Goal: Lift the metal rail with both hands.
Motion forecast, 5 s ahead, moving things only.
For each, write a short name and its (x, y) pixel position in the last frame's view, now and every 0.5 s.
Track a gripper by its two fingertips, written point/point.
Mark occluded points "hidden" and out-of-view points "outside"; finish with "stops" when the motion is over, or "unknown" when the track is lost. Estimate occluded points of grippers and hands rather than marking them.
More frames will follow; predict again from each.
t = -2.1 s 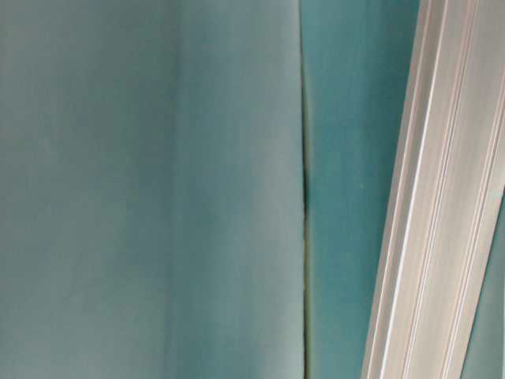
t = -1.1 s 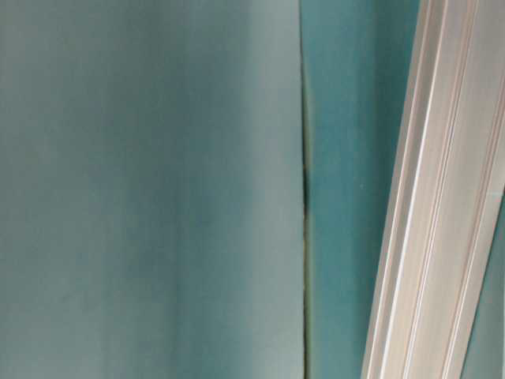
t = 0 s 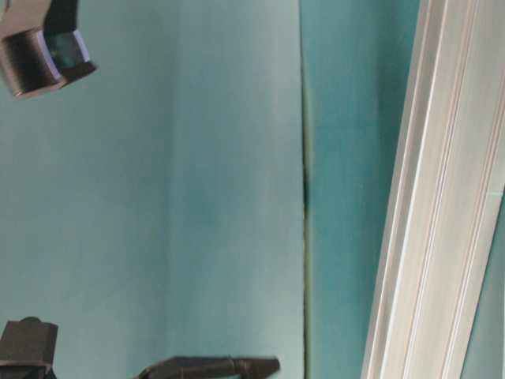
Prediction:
silver metal rail: (444, 192) (444, 192) (444, 192) (444, 192) (444, 192) (435, 193) (415, 194) (394, 196) (262, 195) (104, 192) (3, 188)
left gripper: (279, 365)/(268, 371) (303, 364)/(290, 371) (364, 371)/(349, 377) (400, 371)/(386, 377) (414, 376)/(401, 377) (422, 377)/(410, 377) outside outside outside outside outside

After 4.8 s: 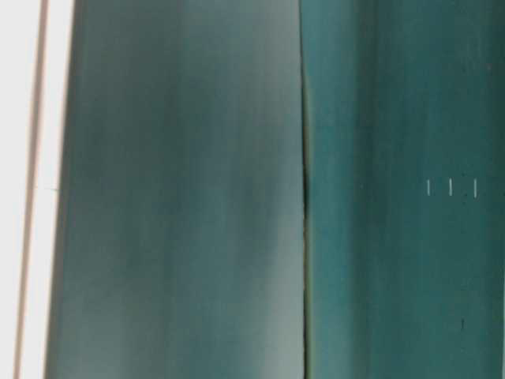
silver metal rail: (3, 188) hidden hidden hidden (10, 185) (208, 194) (348, 199) (397, 195) (430, 192) (441, 192) (449, 192)

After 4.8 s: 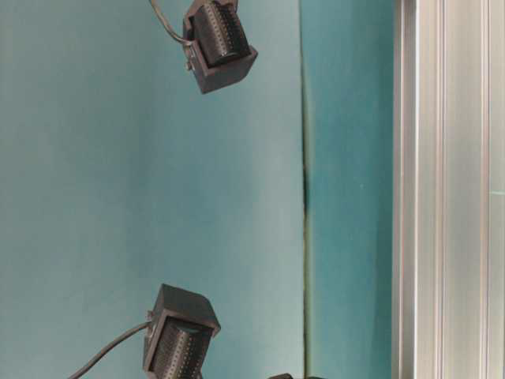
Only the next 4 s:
right gripper: outside outside outside outside (398, 0)/(406, 0) (326, 14)/(335, 1) (231, 15)/(239, 1) outside outside

